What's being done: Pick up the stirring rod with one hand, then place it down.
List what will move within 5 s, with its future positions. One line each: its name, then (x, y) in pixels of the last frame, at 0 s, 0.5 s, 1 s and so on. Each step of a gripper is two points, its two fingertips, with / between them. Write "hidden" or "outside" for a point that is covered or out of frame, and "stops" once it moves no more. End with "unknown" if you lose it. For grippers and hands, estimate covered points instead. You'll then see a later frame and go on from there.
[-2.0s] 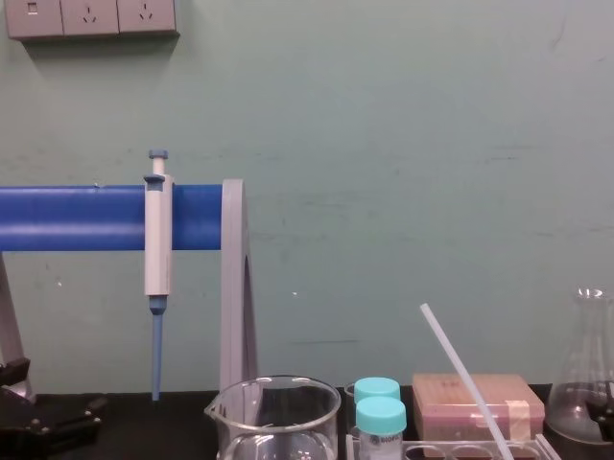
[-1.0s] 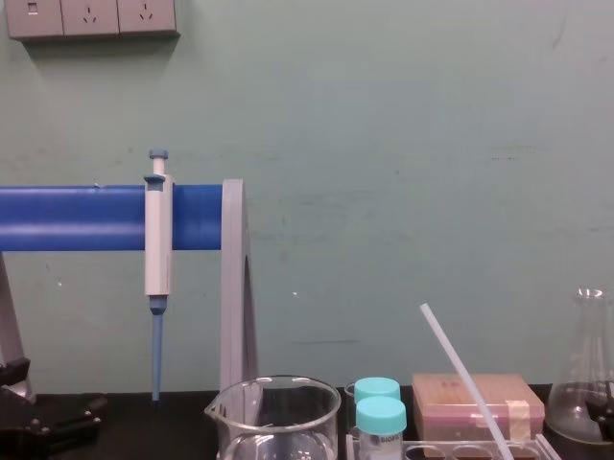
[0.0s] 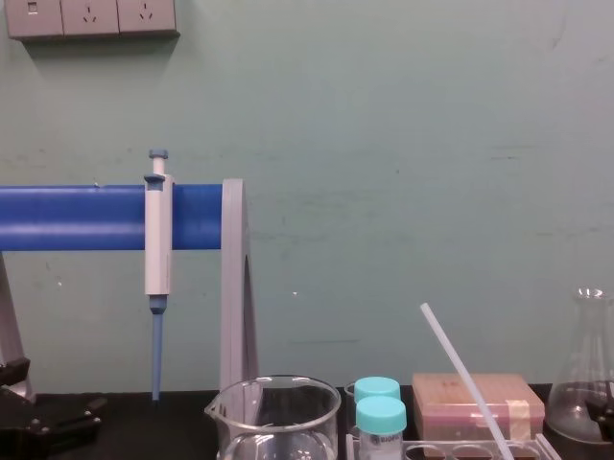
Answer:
right black gripper: (589, 409)/(612, 369) (579, 387)/(612, 343) (524, 360)/(577, 312) (472, 346)/(522, 299) (452, 340)/(495, 301) (438, 342)/(477, 310) (429, 361)/(464, 329) (428, 368)/(463, 337) (431, 363)/(459, 339) (435, 358)/(457, 340) (441, 354)/(455, 341)

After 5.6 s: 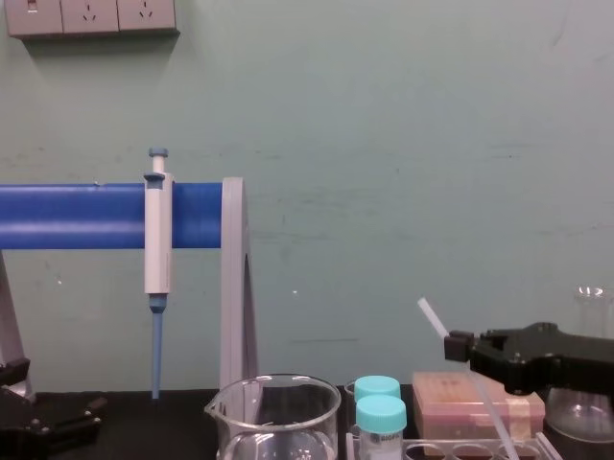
translucent white stirring rod: (487, 412) (485, 341) (495, 242) (506, 250) (513, 278) stops
right black gripper: (448, 348)/(453, 342) (452, 273)/(458, 267) (469, 176)/(477, 170) (482, 185)/(492, 178) (489, 211)/(500, 203) stops

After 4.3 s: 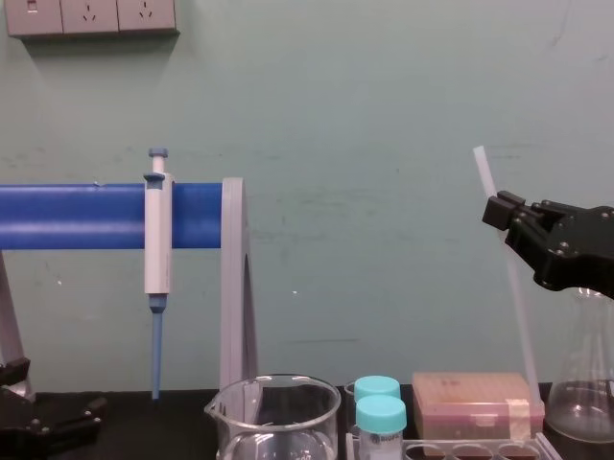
translucent white stirring rod: (512, 277) (512, 277) (512, 277) (512, 277) (505, 288) (498, 299) (491, 319) (483, 341) (481, 362) (481, 393) (483, 406)
right black gripper: (487, 210)/(498, 202) (487, 210)/(498, 202) (487, 210)/(498, 202) (487, 210)/(498, 202) (481, 220)/(491, 213) (474, 230)/(484, 223) (466, 250)/(475, 243) (457, 272)/(465, 266) (454, 293)/(461, 287) (447, 328)/(454, 322) (445, 342)/(452, 336)

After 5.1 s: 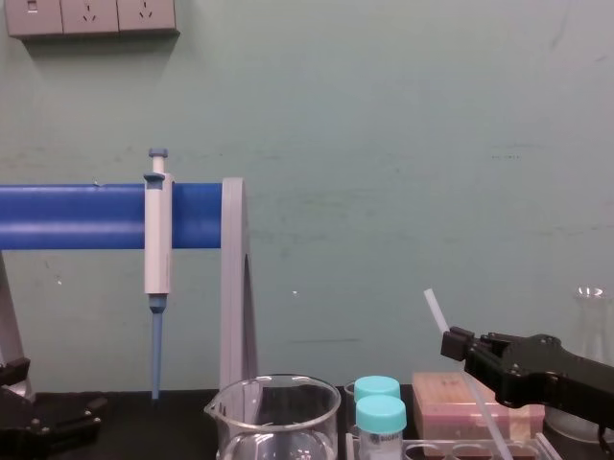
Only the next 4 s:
right black gripper: (445, 343)/(452, 337) (440, 344)/(453, 334) (429, 348)/(458, 329) (422, 342)/(464, 315) (435, 307)/(488, 281) (471, 304)/(535, 285) (490, 349)/(557, 334) (491, 352)/(557, 337) (491, 355)/(557, 339)

